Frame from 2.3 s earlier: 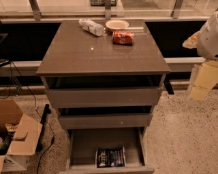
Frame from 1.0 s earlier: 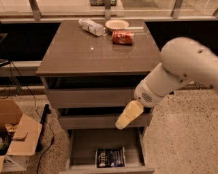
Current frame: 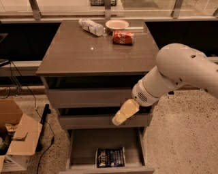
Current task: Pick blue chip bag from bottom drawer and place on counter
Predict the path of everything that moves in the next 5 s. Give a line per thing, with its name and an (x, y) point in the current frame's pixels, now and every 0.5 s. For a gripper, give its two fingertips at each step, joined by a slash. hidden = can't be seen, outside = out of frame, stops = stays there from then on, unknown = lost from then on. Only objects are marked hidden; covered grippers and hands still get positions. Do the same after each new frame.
robot gripper: (114, 122)/(140, 92) (111, 125)/(136, 104) (108, 129)/(133, 114) (108, 136)/(132, 124) (107, 140)/(131, 130) (105, 140)/(130, 133) (102, 143)/(128, 140) (101, 147)/(127, 150) (102, 152)/(126, 160) (103, 153)/(127, 162) (104, 155)/(128, 162)

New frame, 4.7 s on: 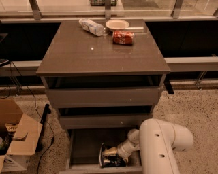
blue chip bag: (113, 157) (112, 157) (106, 156) (100, 156) (100, 157) (104, 153) (103, 147) (105, 144) (111, 142) (115, 130) (120, 110)
robot gripper: (103, 154)/(127, 162) (105, 156)/(128, 162) (107, 160)/(121, 164) (106, 163)/(114, 166) (106, 164)/(113, 166) (111, 159)/(115, 161) (112, 152)/(115, 154) (116, 148)/(118, 151) (124, 146)/(125, 149) (132, 131)/(133, 133) (138, 109)/(140, 112)

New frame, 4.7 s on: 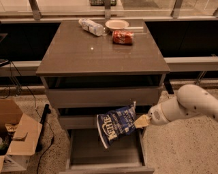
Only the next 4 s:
blue chip bag: (116, 124) (121, 104) (122, 90) (121, 80) (121, 70) (112, 53) (103, 43) (97, 41) (96, 43)
robot gripper: (135, 124)/(136, 126) (140, 101)/(142, 104) (141, 86)/(143, 89) (141, 75)/(143, 78) (140, 63)/(142, 67) (131, 47)/(133, 51) (121, 37)/(123, 41) (114, 33)/(116, 37) (112, 35)/(114, 38)

